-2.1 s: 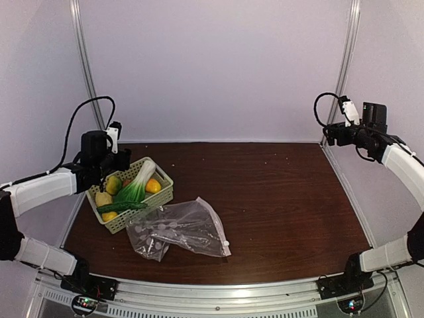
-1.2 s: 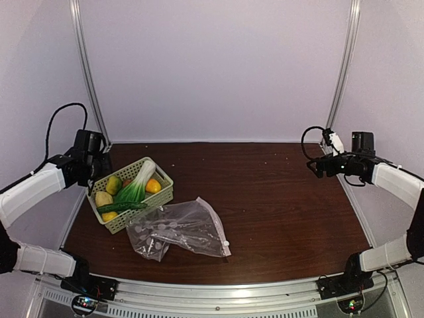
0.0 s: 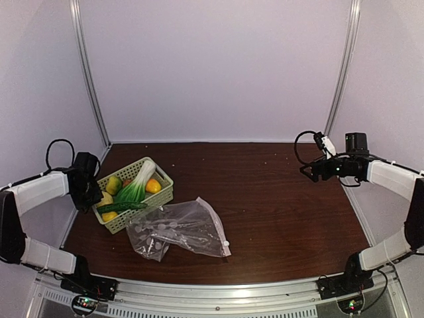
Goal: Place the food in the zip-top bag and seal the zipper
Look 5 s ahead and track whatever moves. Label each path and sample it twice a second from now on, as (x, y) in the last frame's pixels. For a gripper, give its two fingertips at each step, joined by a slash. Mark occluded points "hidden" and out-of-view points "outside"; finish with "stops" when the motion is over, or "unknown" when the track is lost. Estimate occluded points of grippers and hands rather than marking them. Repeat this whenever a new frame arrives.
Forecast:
pale green plastic basket: (131, 195) (134, 193) (145, 185) (160, 173) (175, 168) (189, 168) stops
clear zip-top bag: (180, 229) (180, 229) (180, 229) (180, 229) (180, 229) (180, 229) (180, 229) (180, 229) (180, 229) (182, 230) (230, 189)
green and white bok choy: (136, 185) (139, 185) (150, 178) (166, 168) (182, 164) (196, 164) stops
dark green cucumber: (122, 207) (123, 205) (132, 195) (145, 180) (159, 173) (172, 172) stops
orange-yellow mango: (152, 186) (156, 186) (167, 181) (183, 173) (198, 170) (212, 172) stops
yellow lemon: (109, 216) (111, 213) (119, 201) (133, 184) (148, 176) (161, 174) stops
pale yellow round vegetable: (103, 199) (107, 197) (118, 185) (136, 169) (154, 162) (169, 160) stops
green-yellow fruit: (113, 185) (117, 183) (131, 174) (151, 161) (169, 157) (185, 158) stops
reddish-brown potato: (129, 184) (132, 182) (146, 175) (165, 164) (183, 160) (198, 160) stops
robot's left gripper: (87, 202)/(94, 199) (91, 197)/(94, 195) (101, 182)/(104, 181) (123, 165)/(125, 164) (148, 155)/(150, 155) (150, 146)/(158, 144) (132, 146)/(142, 146) (150, 174)/(162, 178) (153, 202)/(164, 205) (149, 212)/(158, 214) (154, 165)/(166, 169)
robot's right gripper: (300, 169)/(313, 162) (294, 173)/(306, 165) (290, 178)/(302, 169) (289, 180)/(300, 170) (287, 181)/(299, 171) (286, 184)/(297, 173) (273, 184)/(281, 171) (243, 209)/(249, 200) (219, 223)/(226, 217) (215, 226)/(215, 226) (261, 155)/(261, 155)

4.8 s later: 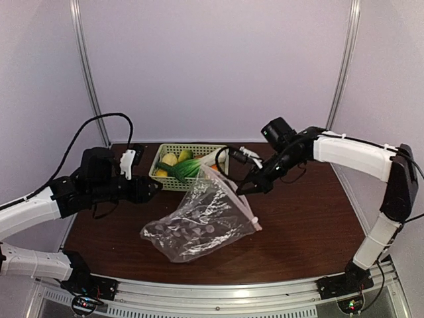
clear zip-top bag: (204, 219) (267, 146) (258, 162) (251, 160) (255, 151) (264, 139) (261, 141) (253, 151) stops
robot's left gripper: (150, 182)/(162, 185) (179, 157)/(190, 160) (221, 164)/(233, 166) (227, 142)/(241, 137) (234, 155)/(234, 155) (240, 142)/(249, 140) (187, 151)/(203, 150) (185, 148)/(199, 156) (186, 153)/(197, 161) (187, 163)/(196, 172) (185, 161)/(193, 172)
robot's right gripper: (239, 193)/(239, 193) (300, 116)/(300, 116) (271, 146)/(271, 146) (250, 146)/(250, 146) (261, 138)/(261, 138) (276, 123)/(276, 123) (273, 131)/(273, 131) (266, 143)/(266, 143) stops

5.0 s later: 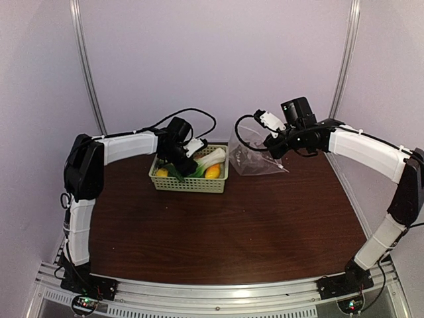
clear zip-top bag: (254, 152) (255, 152) (273, 145) (271, 143) (263, 148) (259, 149) (263, 147) (266, 147) (266, 147) (264, 149) (263, 152)
green and white bok choy: (199, 164) (199, 164) (201, 147) (207, 163) (214, 180) (227, 185) (236, 182) (241, 172) stops
robot's left gripper: (185, 161)/(194, 172) (192, 167)/(193, 169) (195, 136)/(196, 137) (200, 152)/(201, 154) (204, 181)/(205, 182) (222, 186)/(224, 186) (229, 184)/(231, 184) (234, 174)/(236, 173) (239, 169)/(241, 169) (240, 170)/(242, 169) (239, 173)/(241, 173)
robot's right gripper: (266, 144)/(266, 144) (269, 143)/(269, 143) (295, 116)/(295, 116) (289, 111)/(289, 111) (265, 138)/(265, 138) (256, 145)/(256, 145) (267, 142)/(267, 142) (272, 137)/(272, 137) (272, 137)/(272, 137) (270, 139)/(270, 139) (269, 141)/(269, 141)

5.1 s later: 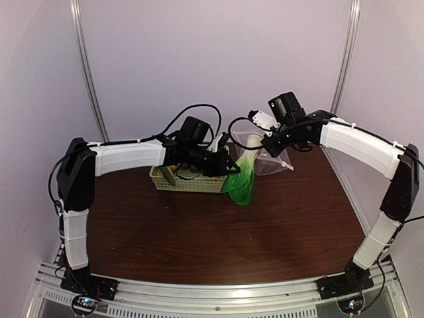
clear zip-top bag: (262, 152) (259, 149) (255, 145) (254, 148) (252, 153) (250, 158) (267, 152) (281, 149) (270, 155) (258, 162) (266, 155)
green and white bok choy: (243, 172) (245, 163) (247, 154) (248, 153) (248, 156) (248, 158) (268, 156) (284, 156) (272, 164) (260, 172) (268, 168)
robot's left gripper: (238, 172)/(239, 171) (245, 171)/(246, 169) (240, 156)/(240, 154) (239, 156)/(241, 146) (232, 159)/(238, 153) (231, 163)/(236, 159) (257, 128)/(257, 128) (267, 140)/(267, 140) (252, 165)/(253, 165) (228, 171)/(234, 169) (184, 168)/(199, 165)
robot's right gripper: (267, 142)/(267, 142) (254, 162)/(254, 162) (245, 172)/(245, 172) (254, 144)/(254, 144) (259, 143)/(259, 143) (256, 142)/(256, 142) (291, 101)/(291, 101) (304, 109)/(304, 109) (263, 160)/(263, 160) (256, 160)/(256, 160) (286, 119)/(286, 119)

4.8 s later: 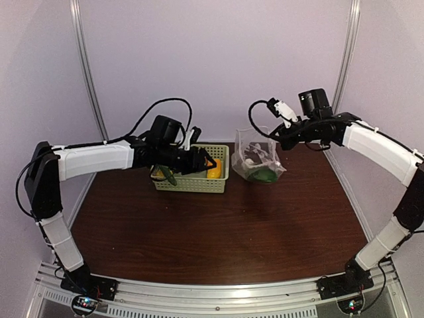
clear zip-top bag: (257, 157) (284, 150) (283, 153) (282, 156) (282, 158) (279, 157) (279, 157) (279, 157) (279, 157) (279, 154) (288, 143)
green and white bok choy: (260, 172) (286, 162) (285, 167) (284, 167) (284, 168) (281, 167) (280, 167) (280, 167) (280, 167) (280, 165) (287, 155)
dark green cucumber: (166, 172) (177, 168) (181, 168) (182, 167) (182, 167) (182, 167) (184, 169) (188, 168) (197, 165) (191, 167) (208, 159)
orange-yellow mango: (214, 169) (214, 169) (214, 169) (214, 169) (214, 169) (214, 169) (214, 169) (217, 168) (219, 158) (216, 167) (216, 169)
reddish-brown potato: hidden (199, 162) (199, 162) (199, 162) (199, 162) (199, 162) (200, 162) (203, 161) (205, 160) (197, 169) (195, 170)
robot's left gripper: (204, 167)/(216, 165) (167, 176)/(181, 171) (163, 168)/(176, 164) (158, 151)/(171, 152) (164, 159)/(176, 161) (165, 156)/(173, 163) (166, 162)/(172, 169) (171, 165)/(174, 170) (181, 160)/(184, 166) (172, 164)/(176, 170) (188, 166)/(193, 169)
robot's right gripper: (272, 136)/(272, 136) (291, 113)/(291, 113) (288, 126)/(288, 126) (288, 130)/(288, 130) (287, 133)/(287, 133) (286, 133)/(286, 133) (286, 134)/(286, 134) (286, 134)/(286, 134) (287, 133)/(287, 133) (287, 132)/(287, 132) (303, 96)/(303, 96)

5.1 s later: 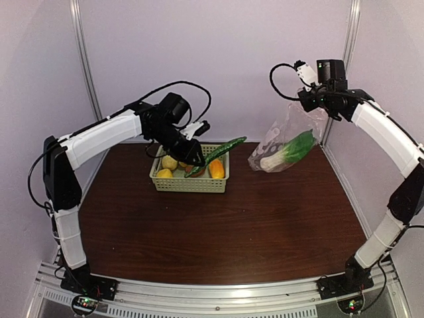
clear zip-top bag: (291, 139) (304, 133) (282, 164) (278, 167) (270, 171) (265, 175) (261, 175) (260, 174) (264, 172) (266, 169) (268, 166)
green and white bok choy: (290, 151) (306, 145) (288, 171) (284, 174) (276, 178) (269, 182) (261, 183) (261, 181) (265, 181) (267, 178) (271, 176)
dark green cucumber: (215, 156) (227, 158) (235, 165) (234, 180) (240, 178) (246, 176) (252, 174) (256, 176) (259, 178) (262, 175) (265, 172)
robot's left gripper: (199, 164)/(204, 165) (213, 169)/(217, 169) (225, 174)/(229, 172) (218, 194)/(222, 193) (229, 193)/(232, 191) (240, 180)/(243, 177) (244, 178)/(246, 174) (252, 177)/(254, 173) (247, 183)/(254, 174) (240, 164)/(247, 158) (170, 143)/(188, 145)
robot's right gripper: (306, 93)/(306, 93) (310, 106)/(310, 106) (270, 152)/(270, 152) (270, 151)/(270, 151) (255, 158)/(255, 158) (248, 168)/(248, 168) (244, 173)/(244, 173) (242, 166)/(242, 166) (252, 160)/(252, 160) (269, 149)/(269, 149) (272, 148)/(272, 148)

